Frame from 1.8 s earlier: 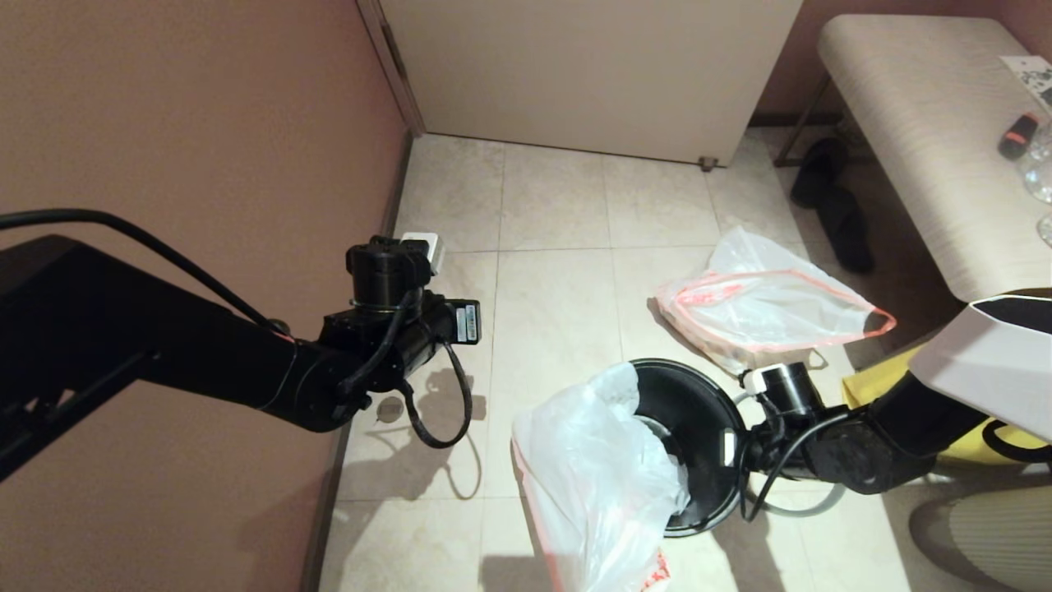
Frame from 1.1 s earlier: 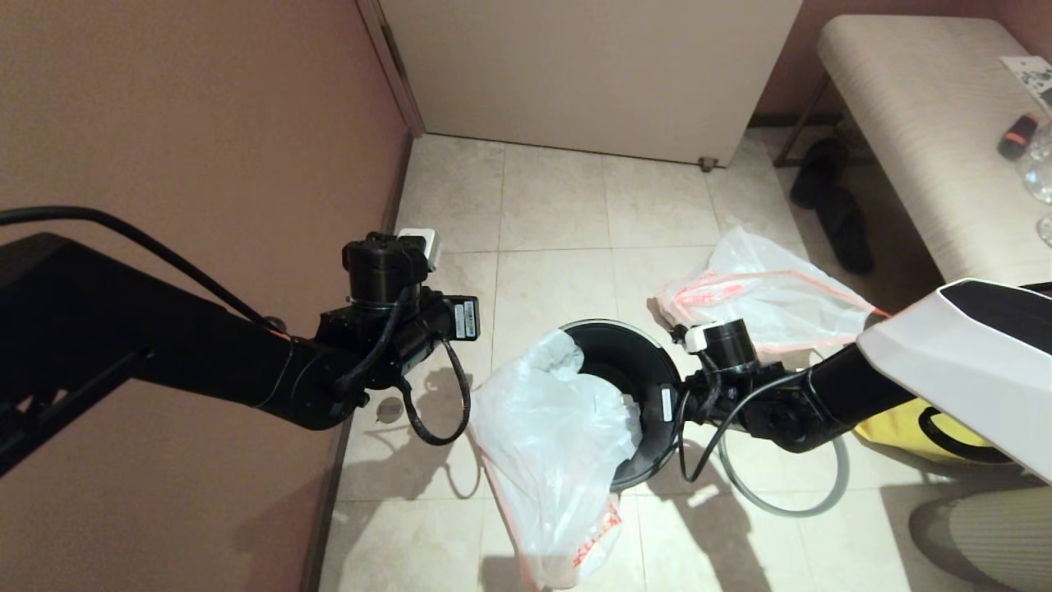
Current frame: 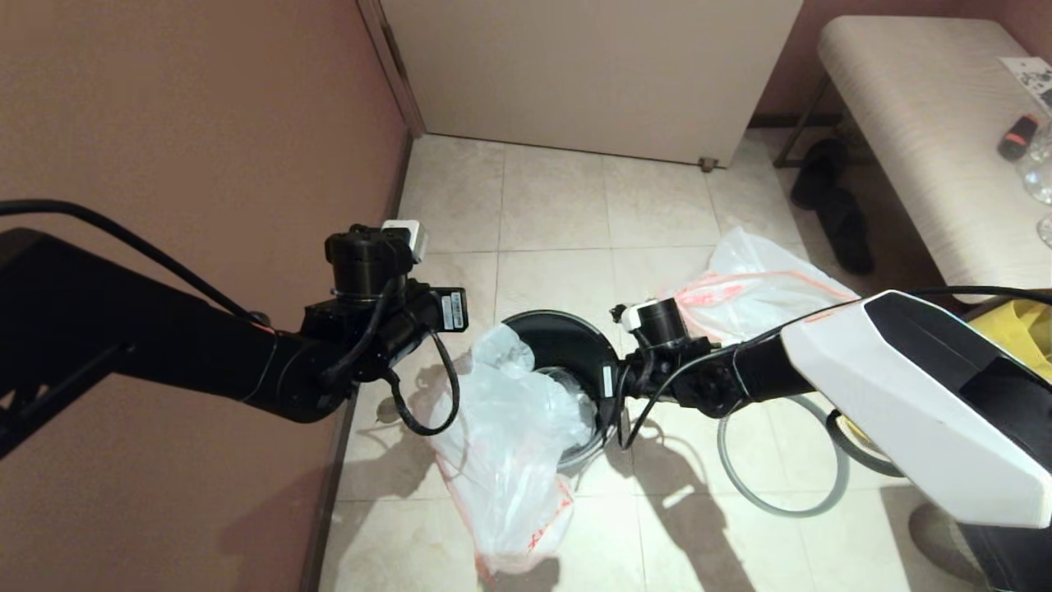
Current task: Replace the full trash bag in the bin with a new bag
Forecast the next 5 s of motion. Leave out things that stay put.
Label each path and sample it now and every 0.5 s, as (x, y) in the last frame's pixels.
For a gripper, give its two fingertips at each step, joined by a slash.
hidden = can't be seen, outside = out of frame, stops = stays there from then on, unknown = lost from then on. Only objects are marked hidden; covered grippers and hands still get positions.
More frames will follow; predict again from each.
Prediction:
white plastic bag with red drawstring: (508, 446) (498, 424) (496, 424) (495, 424) (495, 424) (495, 424) (495, 424) (495, 424) (496, 424) (497, 424) (498, 412)
robot's left gripper: (444, 292)/(445, 292) (442, 291)/(443, 291) (421, 274)/(423, 274) (407, 241)/(408, 241) (374, 210)/(375, 209) (352, 189)/(353, 188) (345, 182)/(347, 181) stops
robot's right gripper: (608, 375)/(619, 374) (596, 376)/(636, 373) (606, 433)/(639, 424) (582, 446)/(583, 446) (523, 507)/(524, 505) (465, 523)/(496, 485) (458, 544)/(497, 487) (450, 565)/(491, 497) (436, 558)/(477, 489) (454, 523)/(467, 502) (460, 480)/(461, 479)

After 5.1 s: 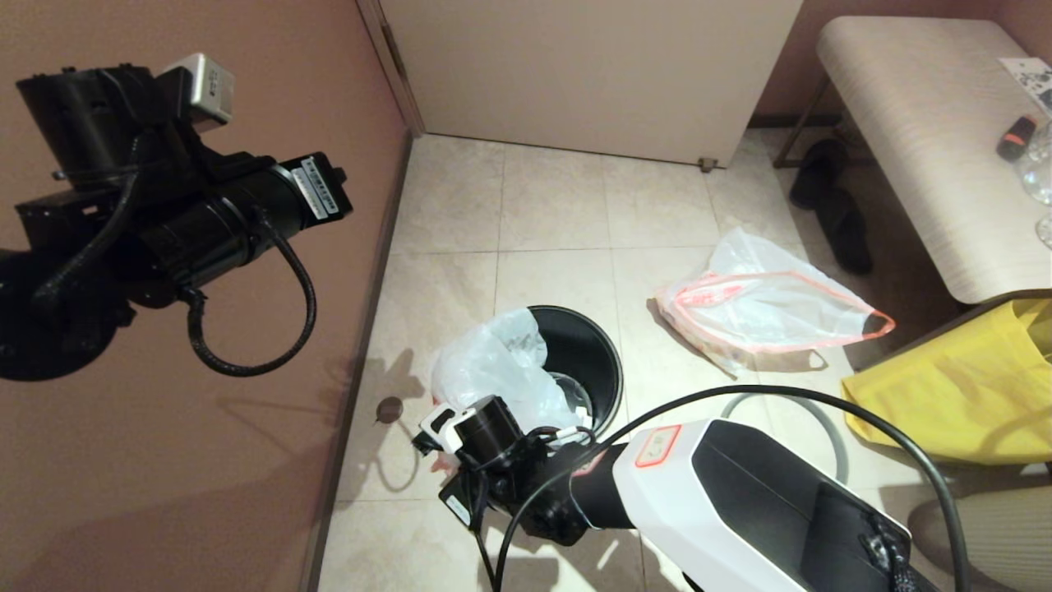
white plastic bag with red drawstring: (498, 409) (498, 406) (494, 398) (500, 391) (514, 387) (528, 384) (531, 389) (531, 396) (530, 387) (533, 378) (540, 379)
robot's right gripper: (464, 468)/(465, 467) (464, 456)/(465, 455) (491, 420)/(492, 419) (529, 380)/(530, 379) (592, 357)/(593, 356) (636, 346)/(637, 346) (661, 372)/(662, 372) (648, 407)/(649, 406) (642, 379)/(643, 378) (642, 341)/(643, 341) (669, 322)/(670, 322)

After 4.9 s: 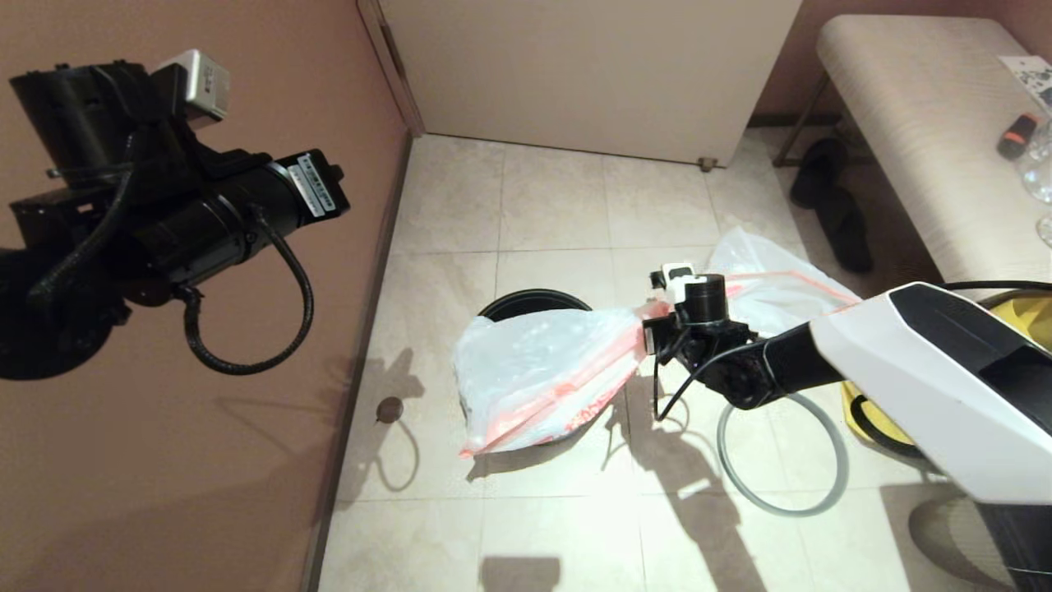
robot's right gripper: (664, 318)/(665, 318) (642, 339)/(658, 336) (619, 376)/(665, 371) (578, 411)/(638, 405) (565, 407)/(627, 400) (569, 420)/(633, 410) (561, 427)/(625, 415) (561, 397)/(623, 387) (576, 409)/(639, 399) (585, 420)/(650, 410) (587, 434)/(650, 425)

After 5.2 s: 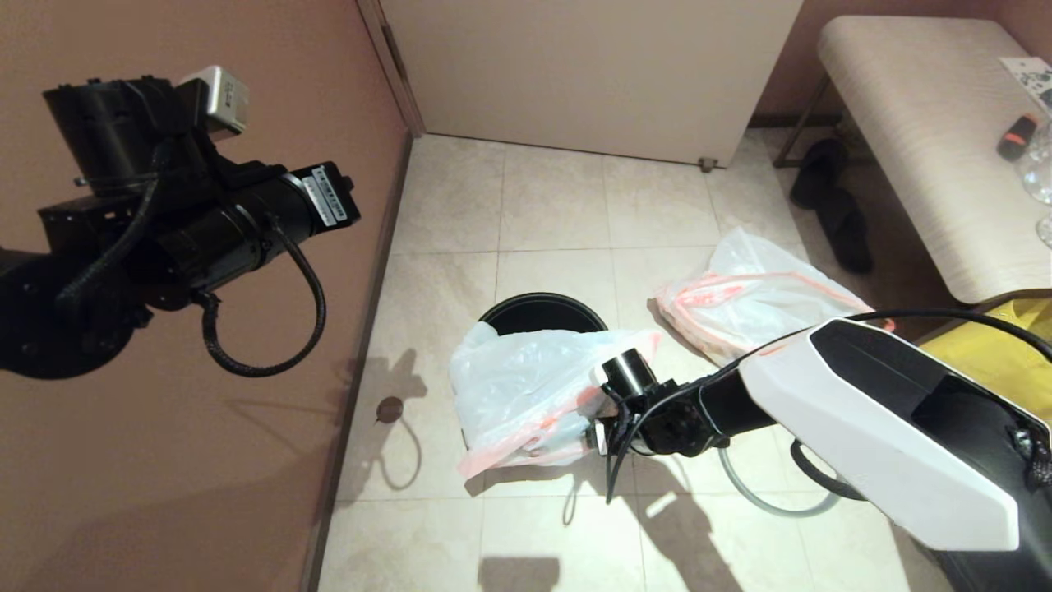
robot's right gripper: (591, 437)/(651, 429) (597, 441)/(657, 434) (599, 439)/(662, 432) (602, 436)/(644, 431) (598, 412)/(599, 411) (584, 418)/(591, 419) (567, 411)/(611, 420) (574, 411)/(631, 424) (567, 409)/(627, 423) (565, 406)/(627, 420) (581, 410)/(613, 417)

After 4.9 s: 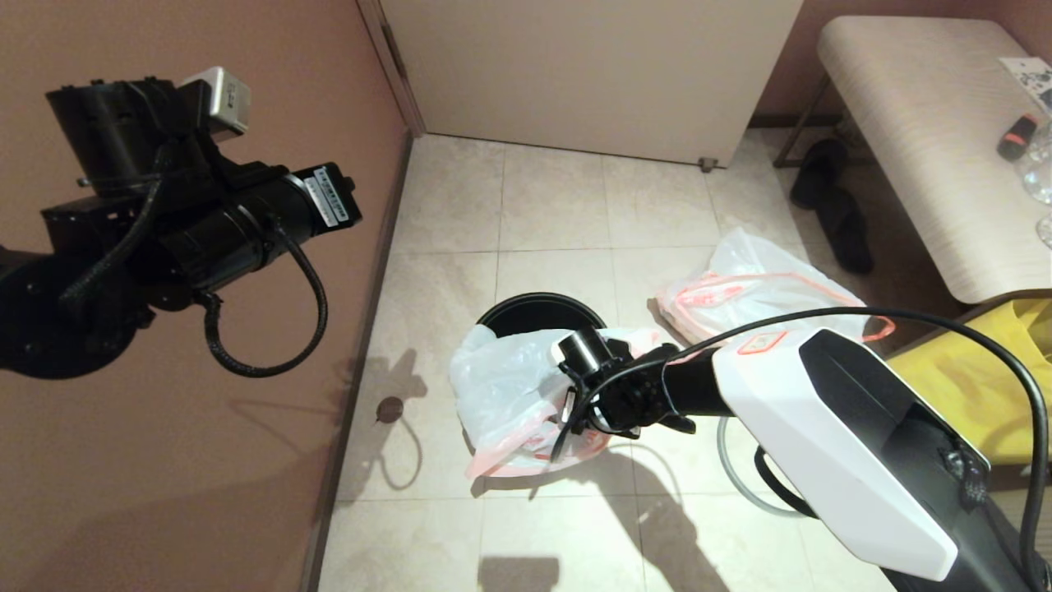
black trash bin: (537, 378) (531, 403) (527, 419) (524, 432) (501, 426) (481, 398) (470, 387) (474, 403) (486, 428) (497, 452) (497, 463)
white plastic bag with red drawstring: (533, 400) (534, 443) (533, 461) (530, 474) (505, 462) (478, 420) (466, 411) (468, 427) (477, 449) (486, 472) (485, 483)
robot's left gripper: (347, 187)/(348, 186) (349, 189)/(350, 188) (414, 268)/(416, 267) (448, 413)/(449, 413) (387, 567)/(388, 568) (447, 569)/(448, 570) (460, 526)/(461, 526) (442, 500)/(443, 500) (408, 481)/(409, 481) (391, 472)/(392, 472) (381, 475)/(382, 475)
robot's right gripper: (576, 409)/(616, 418) (605, 423)/(613, 425) (606, 430)/(614, 431) (600, 444)/(608, 445) (569, 430)/(577, 431) (542, 397)/(550, 399) (533, 384)/(540, 387) (541, 413)/(549, 416) (552, 447)/(561, 449) (550, 466)/(559, 467) (556, 455)/(565, 456)

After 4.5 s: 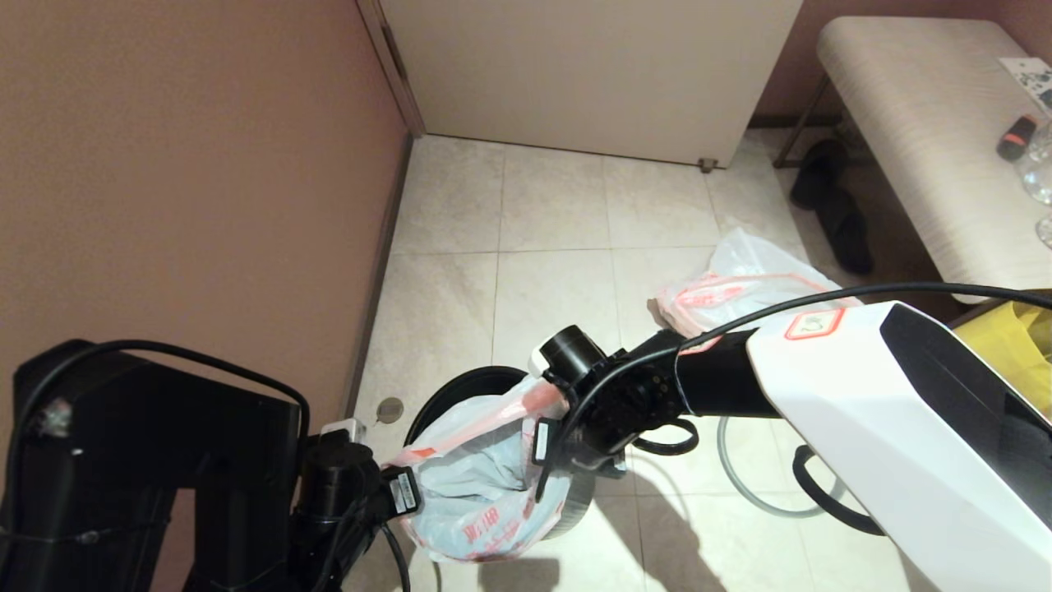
black trash bin: (498, 454) (497, 463) (496, 473) (497, 482) (508, 493) (511, 492) (502, 495) (490, 498) (478, 502) (482, 520) (485, 521)
white plastic bag with red drawstring: (487, 474) (485, 484) (483, 494) (485, 502) (499, 505) (503, 502) (493, 503) (480, 506) (467, 508) (473, 523) (477, 524)
robot's left gripper: (391, 473)/(392, 473) (381, 475)/(383, 475) (380, 463)/(381, 463) (382, 462)/(383, 462) (380, 461)/(381, 460) (394, 461)/(396, 460) (424, 494)/(425, 494) (417, 493)/(418, 493) (404, 464)/(405, 464) (401, 458)/(402, 458) (411, 462)/(412, 462)
robot's right gripper: (550, 466)/(558, 467) (556, 454)/(565, 456) (562, 479)/(570, 479) (568, 488)/(577, 487) (586, 491)/(593, 487) (584, 483)/(592, 480) (582, 486)/(590, 483) (565, 495)/(573, 491) (564, 518)/(572, 513) stops

